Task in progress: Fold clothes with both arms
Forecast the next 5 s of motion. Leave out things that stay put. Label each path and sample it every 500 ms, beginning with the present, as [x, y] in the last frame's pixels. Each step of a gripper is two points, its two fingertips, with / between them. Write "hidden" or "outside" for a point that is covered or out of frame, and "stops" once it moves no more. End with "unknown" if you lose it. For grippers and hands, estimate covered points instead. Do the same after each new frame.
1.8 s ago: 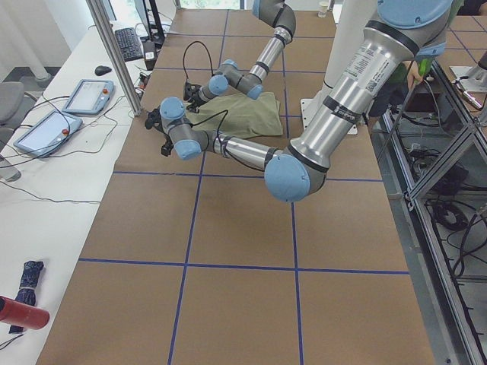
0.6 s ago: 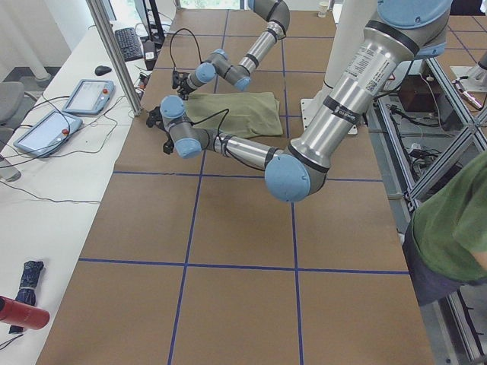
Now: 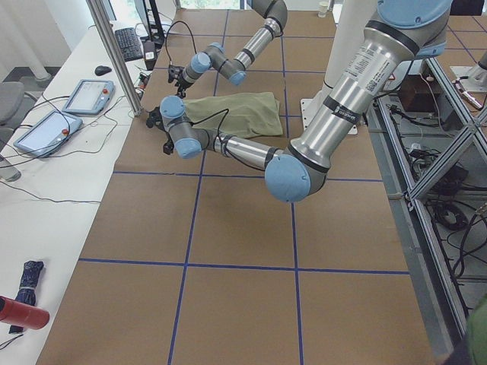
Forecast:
robot's left gripper: [171, 151]/[181, 135] [177, 145]/[185, 128] [209, 136]/[212, 118] [242, 132]/[241, 114] [267, 134]/[262, 117] [279, 136]/[273, 120] [281, 137]/[275, 122] [283, 137]/[277, 122] [281, 134]/[276, 122] [280, 133]/[276, 124] [278, 126]/[277, 125]
robot's right gripper: [175, 95]/[175, 86] [182, 90]/[183, 79] [209, 81]/[211, 74] [235, 76]/[240, 72] [242, 78]/[248, 76] [244, 80]/[249, 78] [244, 80]/[249, 79] [244, 81]/[250, 79] [244, 81]/[250, 79] [245, 81]/[250, 79] [250, 85]/[258, 82]

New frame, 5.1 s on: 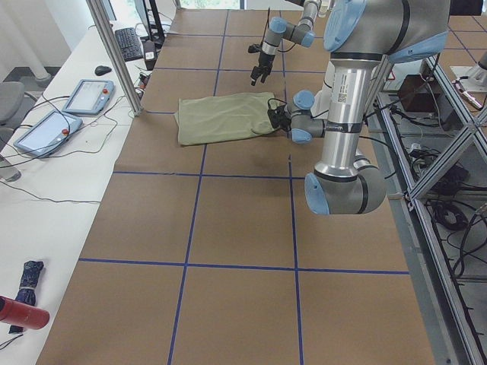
olive green shirt: [227, 119] [227, 119] [227, 119] [227, 119] [227, 119] [227, 119] [227, 118] [230, 118] [235, 119] stops
robot's left gripper: [278, 125]/[277, 125] [277, 124]/[277, 123] [278, 121]/[277, 121] [278, 121]/[278, 120] [278, 121]/[277, 120] [278, 121]/[277, 120] [278, 119]/[278, 118] [289, 95]/[289, 94] [278, 87]/[277, 87] [238, 107]/[237, 107] [221, 127]/[221, 126]
robot's right gripper: [252, 85]/[260, 82] [264, 94]/[274, 90] [269, 101]/[278, 96] [268, 102]/[277, 97] [269, 103]/[275, 100] [271, 103]/[274, 102] [272, 99]/[272, 99] [278, 74]/[278, 74] [272, 72]/[272, 72] [239, 89]/[239, 89] [218, 100]/[218, 100]

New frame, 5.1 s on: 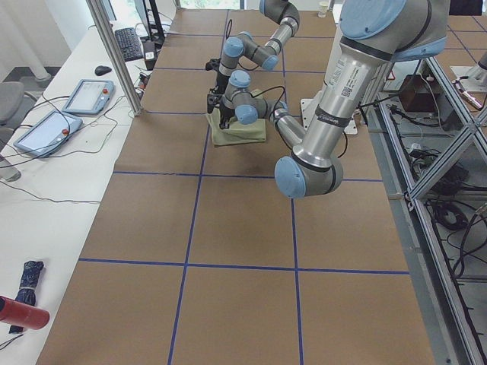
robot's left gripper: [220, 129]/[220, 129] [218, 134]/[218, 133] [209, 135]/[211, 122] [206, 136]/[209, 121] [206, 138]/[210, 123] [206, 138]/[210, 123] [206, 137]/[210, 122] [206, 137]/[210, 122] [199, 136]/[204, 120] [176, 157]/[187, 142] [156, 200]/[173, 184]
robot's right gripper: [217, 100]/[217, 100] [215, 101]/[215, 101] [209, 99]/[216, 93] [218, 109]/[224, 99] [220, 108]/[222, 105] [219, 105]/[219, 105] [213, 101]/[213, 100] [211, 101]/[212, 98] [204, 90]/[207, 80] [200, 48]/[200, 37] [213, 11]/[211, 3]

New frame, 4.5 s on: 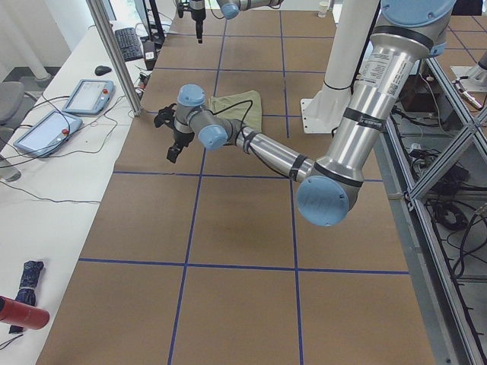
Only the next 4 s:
robot's left gripper: [174, 161]/[185, 146] [155, 204]/[173, 188] [186, 246]/[201, 224] [205, 254]/[215, 228] [211, 257]/[219, 231] stops
robot's right gripper: [200, 44]/[201, 33] [215, 9]/[213, 1] [241, 4]/outside stops

